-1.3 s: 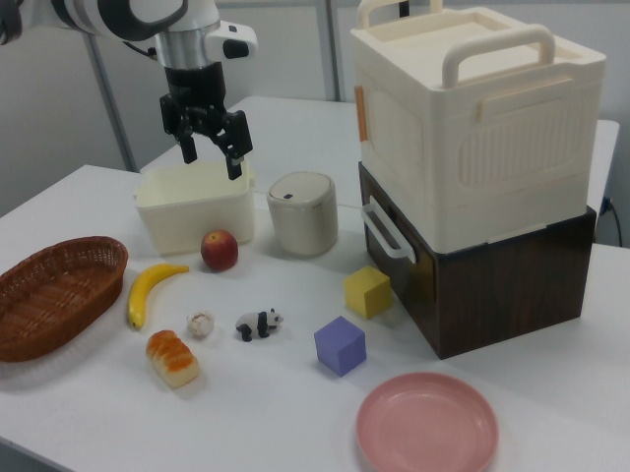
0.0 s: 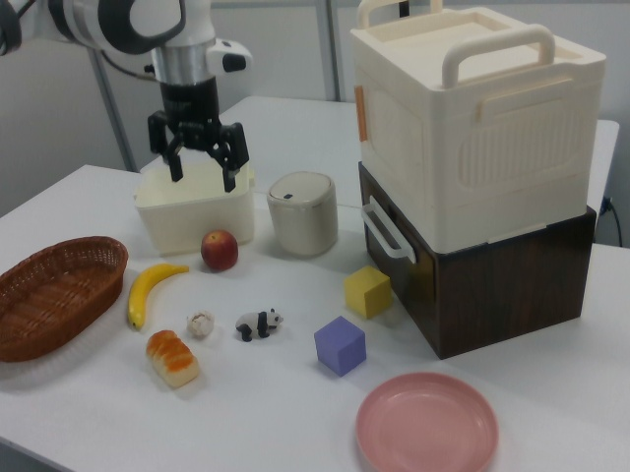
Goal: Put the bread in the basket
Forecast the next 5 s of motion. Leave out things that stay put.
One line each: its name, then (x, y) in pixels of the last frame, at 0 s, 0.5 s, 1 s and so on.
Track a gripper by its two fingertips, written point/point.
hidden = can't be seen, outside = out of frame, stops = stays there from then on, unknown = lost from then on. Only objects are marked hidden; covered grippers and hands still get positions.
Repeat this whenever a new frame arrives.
bread roll: (172, 358) (172, 358) (172, 358) (172, 358) (172, 358) (172, 358) (172, 358) (174, 357) (170, 343) (163, 321) (157, 299)
black robot gripper: (177, 179)/(229, 190) (155, 210)/(210, 217) (132, 241)/(190, 245) (135, 280)/(191, 276) (141, 321)/(195, 307) (145, 356)/(197, 334) (137, 362)/(188, 341) (148, 362)/(194, 340) (151, 343)/(188, 324) (148, 313)/(175, 301) (145, 284)/(162, 277)

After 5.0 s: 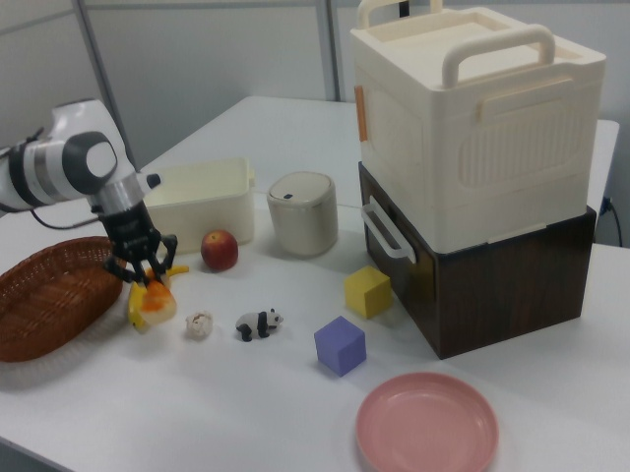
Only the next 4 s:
bread roll: (156, 298) (115, 285) (73, 273) (62, 279) (57, 289) (40, 290) (28, 291) stops
black robot gripper: (145, 283)/(161, 276) (105, 271)/(120, 264) (64, 258)/(79, 253) (48, 264)/(73, 258) (57, 259)/(95, 252) (88, 223)/(131, 219) (119, 194)/(164, 194) (147, 183)/(189, 194) (167, 176)/(207, 195)

